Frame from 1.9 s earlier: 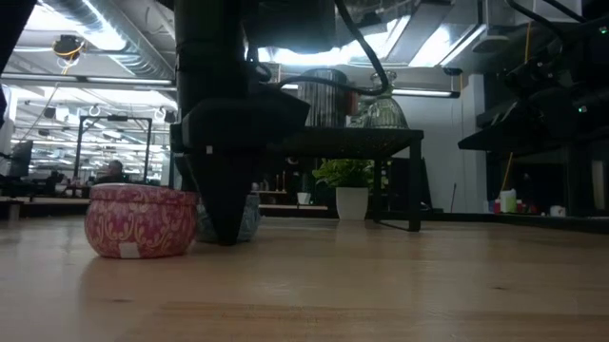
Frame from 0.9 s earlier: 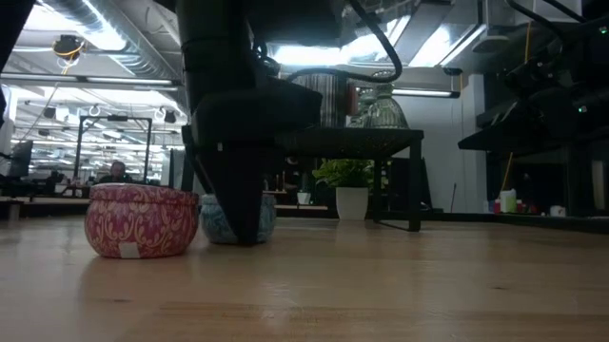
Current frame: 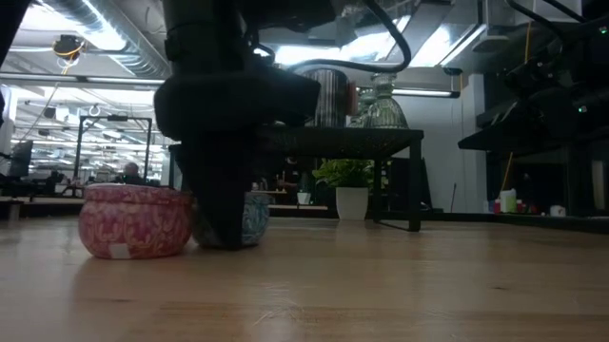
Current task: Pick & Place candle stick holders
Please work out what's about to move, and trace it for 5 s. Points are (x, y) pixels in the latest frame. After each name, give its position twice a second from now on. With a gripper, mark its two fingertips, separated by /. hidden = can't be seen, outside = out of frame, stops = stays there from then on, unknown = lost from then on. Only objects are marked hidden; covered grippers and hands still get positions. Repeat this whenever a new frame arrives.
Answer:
blue patterned candle tin: (231, 219) (230, 219) (228, 177) (220, 76) (223, 48) (234, 67) (241, 86) (237, 103) (238, 116) (241, 121) (242, 122)
robot's left gripper: (227, 229)/(228, 242) (229, 228)/(230, 241) (230, 194)/(231, 196) (240, 109)/(225, 84) (242, 32)/outside (244, 74)/(238, 55) (240, 104)/(243, 98) (231, 119)/(246, 115) (231, 127)/(248, 124) (233, 132)/(253, 130) (234, 128)/(256, 129)

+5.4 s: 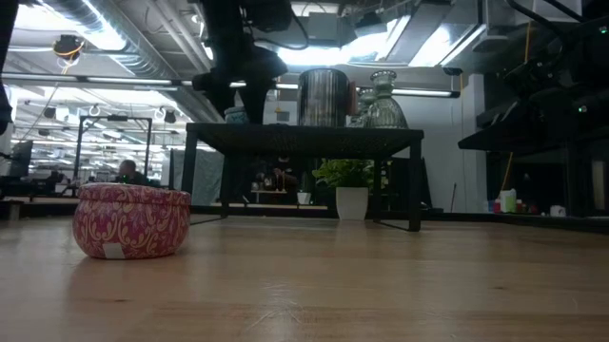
robot's left gripper: (236, 130)/(257, 129) (236, 129)/(256, 129) (236, 129)/(257, 129) (243, 115)/(261, 118) (254, 68)/(269, 62) (248, 31)/(235, 3) outside outside (192, 148)/(98, 139) (197, 167)/(96, 156) (189, 191)/(68, 184)

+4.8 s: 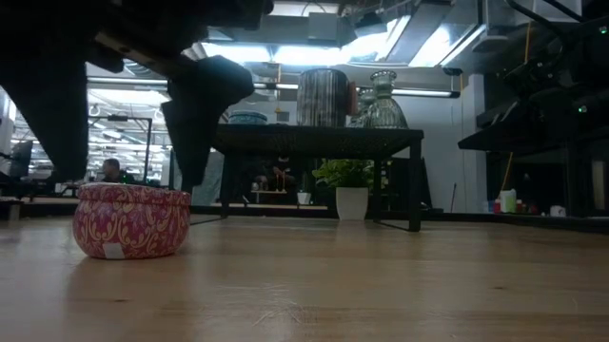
pink patterned candle tin: (131, 221) (131, 221) (141, 221) (136, 197) (158, 110) (187, 21) (213, 34) (226, 69) (234, 99) (234, 109) (242, 109)
robot's left gripper: (191, 182)/(68, 173) (180, 251)/(56, 255) (182, 252)/(103, 258) (172, 222)/(100, 221) (196, 143)/(139, 120) (217, 40)/outside (237, 65)/(228, 32) (235, 99)/(246, 81) (236, 124)/(250, 113) (233, 128)/(249, 120) (243, 127)/(259, 118)

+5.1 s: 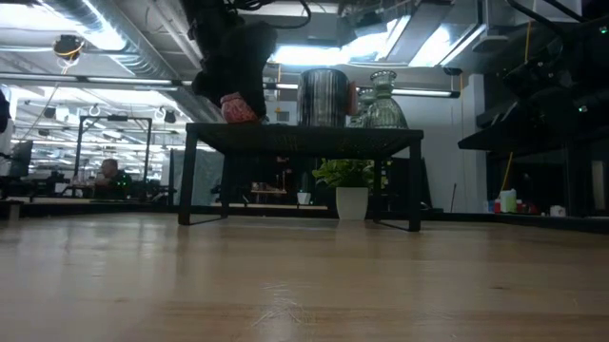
robot's left gripper: (244, 126)/(261, 117) (245, 126)/(261, 117) (241, 127)/(257, 119) (241, 127)/(257, 120) (242, 126)/(259, 119) (243, 126)/(259, 119) (250, 123)/(267, 115) (249, 123)/(264, 117) (254, 104)/(270, 96) (266, 61)/(285, 46) outside

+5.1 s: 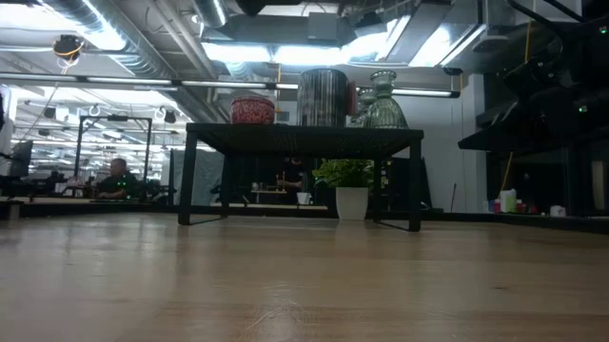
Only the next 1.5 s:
robot's left gripper: outside outside (269, 45)/outside (199, 133)/(152, 114)

